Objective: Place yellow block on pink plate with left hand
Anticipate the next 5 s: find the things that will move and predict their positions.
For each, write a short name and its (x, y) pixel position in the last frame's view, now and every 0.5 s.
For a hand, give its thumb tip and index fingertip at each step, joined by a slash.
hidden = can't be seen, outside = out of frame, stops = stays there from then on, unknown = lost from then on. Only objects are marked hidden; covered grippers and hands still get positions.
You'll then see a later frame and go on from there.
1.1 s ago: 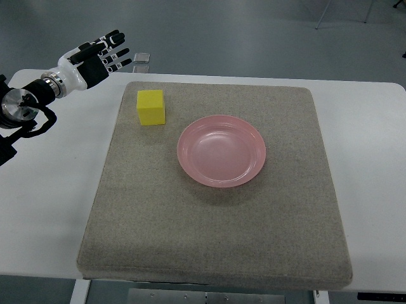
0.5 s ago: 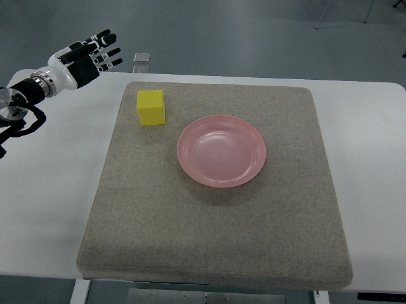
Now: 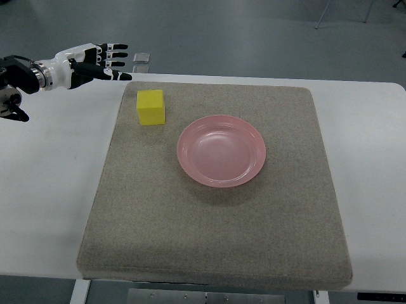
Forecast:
yellow block: (151, 107) (151, 107) (151, 107) (151, 107) (150, 108) (156, 103) (189, 119) (213, 134) (221, 141) (221, 145) (221, 146)
white and black robot hand: (131, 77)/(127, 46) (137, 93)/(142, 59) (143, 109)/(158, 72) (148, 119)/(166, 83) (150, 119)/(165, 94) (157, 114)/(172, 93) (187, 131)/(209, 110) (210, 147)/(233, 128) (218, 153)/(241, 134) (215, 140)/(244, 102) (185, 79)/(196, 37)

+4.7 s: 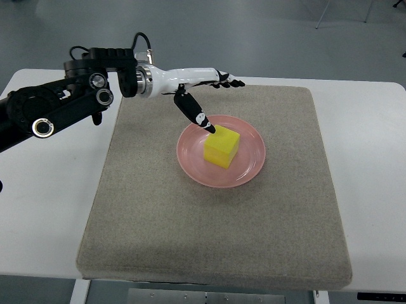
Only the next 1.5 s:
white and black robot hand: (214, 132)/(244, 84) (169, 51)/(171, 11) (160, 69)/(159, 37) (155, 61)/(153, 31)

